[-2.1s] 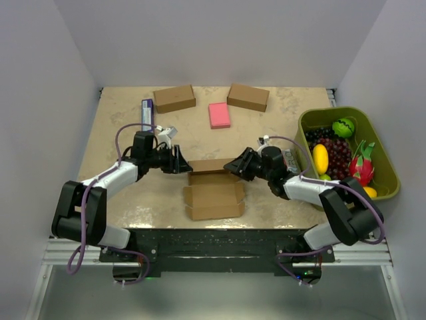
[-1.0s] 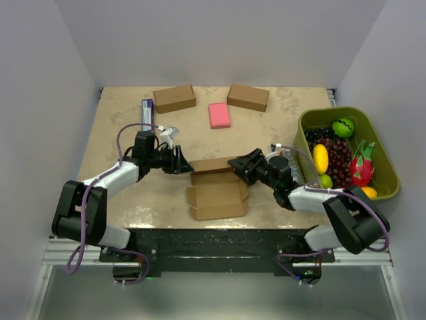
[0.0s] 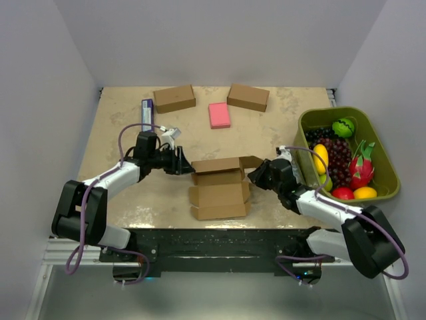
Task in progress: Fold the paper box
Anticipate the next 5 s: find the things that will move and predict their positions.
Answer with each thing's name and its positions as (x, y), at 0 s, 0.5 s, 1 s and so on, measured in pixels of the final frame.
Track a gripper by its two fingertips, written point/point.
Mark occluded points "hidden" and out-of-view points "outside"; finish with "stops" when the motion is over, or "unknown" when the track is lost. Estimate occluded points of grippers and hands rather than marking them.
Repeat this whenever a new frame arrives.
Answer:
unfolded brown cardboard box: (220, 187) (219, 188) (218, 189) (218, 189) (220, 187) (220, 187) (220, 187) (220, 187) (219, 188) (214, 190) (210, 191)
robot's right gripper: (249, 174)/(251, 175) (244, 170)/(246, 171) (237, 175)/(238, 175) (232, 176)/(233, 176) (243, 169)/(258, 174) (252, 175)/(258, 176) (247, 184)/(252, 185) (251, 188)/(254, 188) (242, 185)/(245, 185) (234, 194)/(237, 194) (235, 192)/(241, 192)

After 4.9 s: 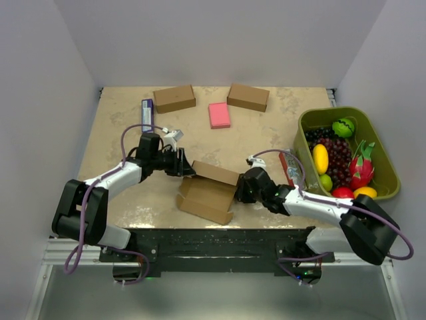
unfolded brown cardboard box: (210, 191) (211, 188) (212, 188) (213, 188) (209, 185) (205, 185) stops
robot's left gripper: (189, 171)/(195, 172) (187, 166)/(198, 169) (189, 175)/(198, 178) (197, 206)/(200, 207) (202, 210)/(204, 211) stops
robot's right gripper: (235, 194)/(238, 194) (236, 189)/(244, 190) (244, 199)/(246, 200) (238, 200)/(239, 201) (232, 199)/(233, 199) (225, 190)/(226, 190) (225, 181)/(234, 182) (224, 183)/(233, 183) (217, 185)/(223, 184) (213, 189)/(217, 188) (209, 189)/(216, 188)

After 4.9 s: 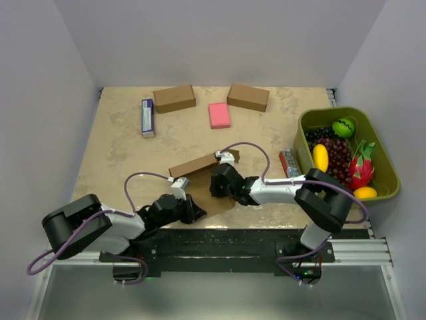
robot's left gripper: (204, 211)/(206, 211) (204, 211)/(206, 211) (204, 211)/(206, 211) (205, 211)/(206, 211) (205, 211)/(206, 211) (207, 210)/(208, 210) (207, 194)/(218, 198) (179, 168)/(200, 172) (161, 164)/(182, 166) (169, 163)/(183, 163) (175, 164)/(182, 164)
robot's right gripper: (211, 189)/(216, 188) (212, 176)/(230, 172) (233, 156)/(250, 149) (234, 154)/(236, 153) (222, 166)/(224, 165) (221, 170)/(222, 169) (225, 168)/(225, 168) (227, 167)/(227, 167) (234, 166)/(235, 166) stops

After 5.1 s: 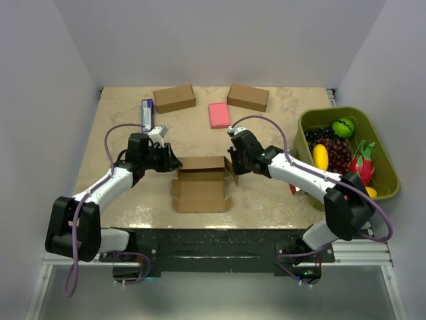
unfolded brown cardboard box: (202, 183) (202, 183) (202, 184) (202, 184) (198, 185) (193, 187) (189, 189) (190, 190) (187, 190) (185, 189) (186, 185)
robot's left gripper: (176, 164)/(181, 164) (177, 164)/(181, 164) (178, 164)/(182, 164) (178, 164)/(182, 164) (178, 163)/(181, 163) (177, 161)/(181, 162) (178, 162)/(182, 162) (179, 162)/(182, 162) (179, 162)/(183, 162) (179, 161)/(182, 161) (166, 153)/(180, 156)
robot's right gripper: (234, 169)/(234, 169) (218, 172)/(230, 169) (246, 164)/(263, 165) (236, 172)/(250, 169) (223, 181)/(234, 173) (218, 186)/(230, 175) (213, 195)/(226, 181) (210, 198)/(223, 183) (206, 198)/(219, 182) (208, 193)/(217, 184) (209, 189)/(218, 181)

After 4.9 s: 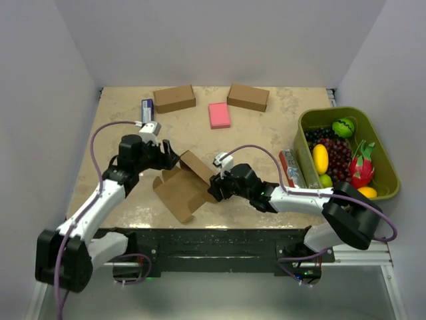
unfolded brown cardboard box: (186, 185) (186, 185) (187, 184) (188, 185) (189, 189) (189, 193) (189, 194) (198, 193) (206, 194) (209, 196) (210, 196)
robot's left gripper: (165, 155)/(179, 157) (188, 189)/(197, 191) (189, 199)/(198, 201) (199, 203)/(200, 203) (204, 207)/(205, 207) (208, 207)/(209, 207) (211, 206)/(211, 206) (212, 205)/(217, 206) (192, 172)/(208, 176) (168, 177)/(186, 176) (176, 177)/(184, 175)
robot's right gripper: (209, 189)/(218, 181) (209, 189)/(218, 180) (210, 189)/(218, 180) (210, 191)/(224, 178) (211, 187)/(223, 179) (207, 184)/(217, 178) (205, 177)/(212, 174) (210, 172)/(212, 172) (222, 172)/(224, 171) stops

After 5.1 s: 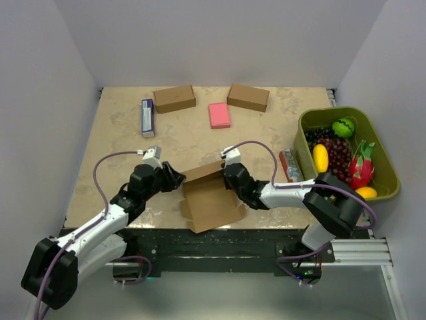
unfolded brown cardboard box: (210, 196) (212, 193) (217, 190) (216, 189) (216, 189) (216, 189) (216, 190) (216, 190) (216, 189) (216, 189) (216, 178)
robot's left gripper: (178, 177)/(184, 176) (181, 176)/(185, 176) (181, 176)/(189, 175) (179, 155)/(194, 156) (182, 157)/(197, 163) (184, 161)/(198, 167) (188, 160)/(201, 168) (193, 143)/(208, 153) (189, 145)/(206, 155) stops
robot's right gripper: (225, 173)/(227, 172) (227, 169)/(228, 169) (222, 175)/(241, 171) (230, 172)/(248, 168) (225, 155)/(237, 155) (227, 155)/(230, 155) (225, 155)/(243, 155) (246, 183)/(264, 185) (252, 205)/(264, 209) (249, 200)/(259, 202) (249, 193)/(250, 193)

